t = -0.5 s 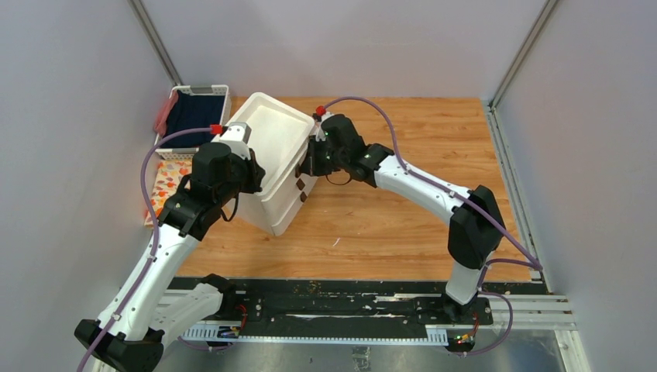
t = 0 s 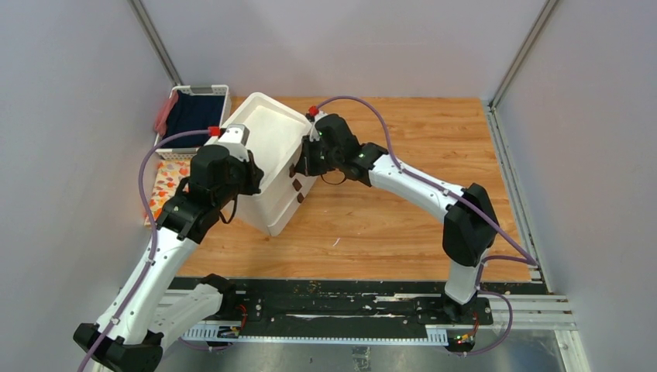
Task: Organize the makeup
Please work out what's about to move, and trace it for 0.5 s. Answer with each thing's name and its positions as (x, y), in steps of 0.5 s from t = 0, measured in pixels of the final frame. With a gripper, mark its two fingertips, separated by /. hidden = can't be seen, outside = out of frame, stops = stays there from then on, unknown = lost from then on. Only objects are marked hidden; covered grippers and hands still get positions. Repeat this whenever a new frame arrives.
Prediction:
robot's right gripper: (295, 169)/(295, 169) (325, 151)/(329, 150)

